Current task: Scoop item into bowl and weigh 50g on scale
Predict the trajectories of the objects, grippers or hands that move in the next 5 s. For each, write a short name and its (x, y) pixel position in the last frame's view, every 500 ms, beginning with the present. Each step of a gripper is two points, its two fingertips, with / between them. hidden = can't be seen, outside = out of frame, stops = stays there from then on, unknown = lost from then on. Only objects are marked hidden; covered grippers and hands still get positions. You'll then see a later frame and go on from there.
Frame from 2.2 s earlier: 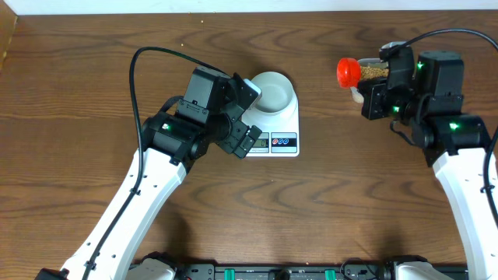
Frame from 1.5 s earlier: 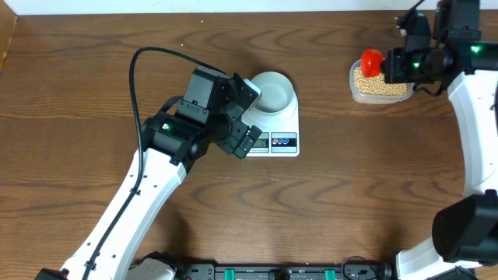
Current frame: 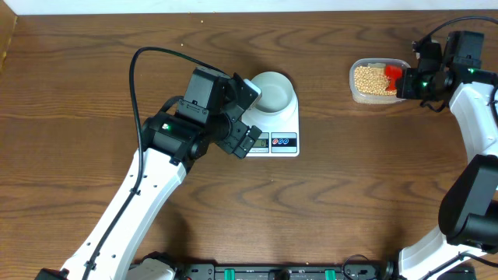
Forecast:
red measuring scoop: (394, 75) (384, 79) (381, 79) (383, 80) (380, 80) (376, 79) (391, 77) (395, 70) (405, 61) (377, 61) (348, 61)
robot's right gripper: (397, 83)/(397, 83) (387, 86)/(387, 86) (387, 88)/(387, 88) (401, 87)/(401, 87) (390, 91)/(390, 91) (381, 92)/(381, 92) (402, 92)/(402, 92) (407, 86)/(407, 86) (418, 81)/(418, 81) (423, 81)/(423, 81) (379, 78)/(379, 78)

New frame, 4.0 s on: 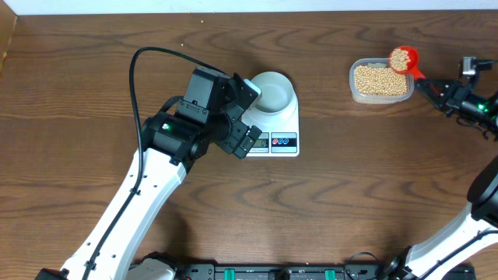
red measuring scoop: (405, 61) (377, 61) (348, 61) (320, 61) (293, 63) (279, 69) (270, 82) (268, 87) (271, 86) stops
robot's right gripper: (418, 81)/(418, 81) (423, 81)/(423, 81) (379, 78)/(379, 78) (334, 74)/(334, 74) (308, 76)/(308, 76) (293, 81)/(293, 81) (282, 95)/(282, 95) (281, 97)/(281, 97) (288, 102)/(288, 102) (284, 97)/(284, 97) (284, 98)/(284, 98)

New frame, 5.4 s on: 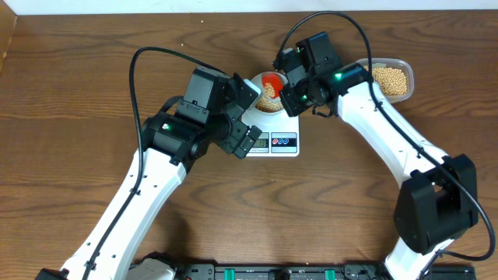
red measuring scoop: (272, 86) (273, 83) (273, 80) (312, 59) (369, 41) (398, 51) (396, 69) (393, 77) (393, 76) (394, 74) (396, 72)
robot's right gripper: (283, 98)/(283, 98) (283, 97)/(283, 97) (282, 95)/(282, 95) (317, 64)/(317, 64) (387, 61)/(387, 61) (406, 65)/(406, 65) (400, 85)/(400, 85) (400, 89)/(400, 89) (380, 94)/(380, 94) (390, 90)/(390, 90) (406, 85)/(406, 85)

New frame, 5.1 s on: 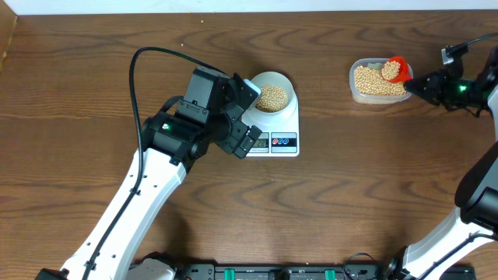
red measuring scoop: (396, 72) (397, 63) (376, 56) (328, 62) (300, 71) (291, 77) (281, 84) (279, 85) (278, 86) (278, 82) (275, 85)
robot's right gripper: (406, 84)/(406, 84) (408, 79)/(408, 79) (395, 71)/(395, 71) (344, 76)/(344, 76) (304, 90)/(304, 90) (289, 96)/(289, 96) (295, 95)/(295, 95) (292, 96)/(292, 96) stops

